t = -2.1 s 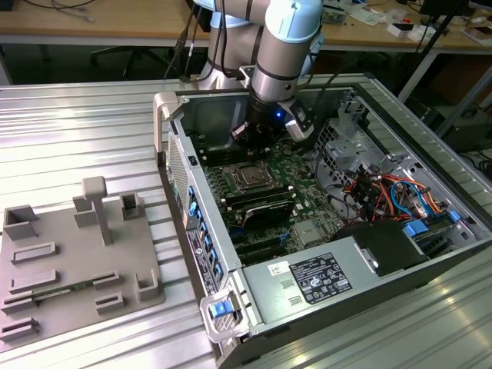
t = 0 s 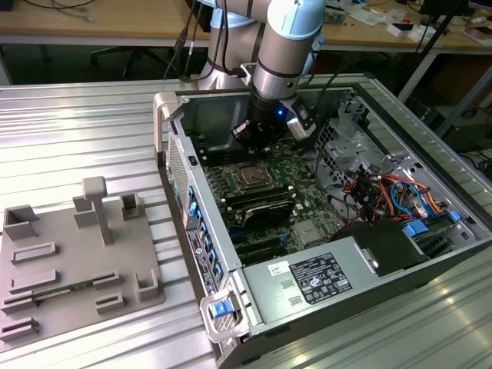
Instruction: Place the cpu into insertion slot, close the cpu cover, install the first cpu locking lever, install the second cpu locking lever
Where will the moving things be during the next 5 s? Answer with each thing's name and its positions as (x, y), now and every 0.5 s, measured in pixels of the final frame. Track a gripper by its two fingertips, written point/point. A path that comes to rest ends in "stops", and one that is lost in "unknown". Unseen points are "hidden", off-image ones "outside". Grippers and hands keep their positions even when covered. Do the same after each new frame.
gripper: (254, 157)/(254, 157) (254, 157)/(254, 157) (254, 157)/(254, 157) (257, 157)/(257, 157) (259, 157)/(259, 157) (260, 157)/(259, 157) (260, 158)/(260, 158) (262, 161)/(262, 161) stops

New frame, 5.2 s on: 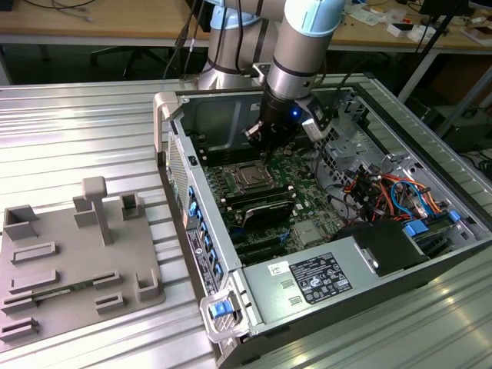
gripper: (266, 160)/(265, 160) (267, 163)/(267, 163) (268, 164)/(268, 164) (268, 164)/(268, 164) (269, 164)/(269, 164) (270, 166)/(270, 166) (272, 169)/(272, 169) (274, 172)/(273, 172) (275, 173)/(274, 173) (276, 175)/(276, 175) (275, 179)/(274, 179)

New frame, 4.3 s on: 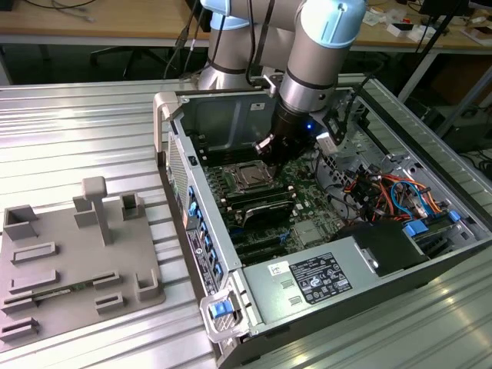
gripper: (276, 174)/(275, 174) (276, 178)/(275, 178) (272, 180)/(271, 180) (264, 182)/(264, 182) (261, 184)/(261, 184) (246, 188)/(245, 188) stops

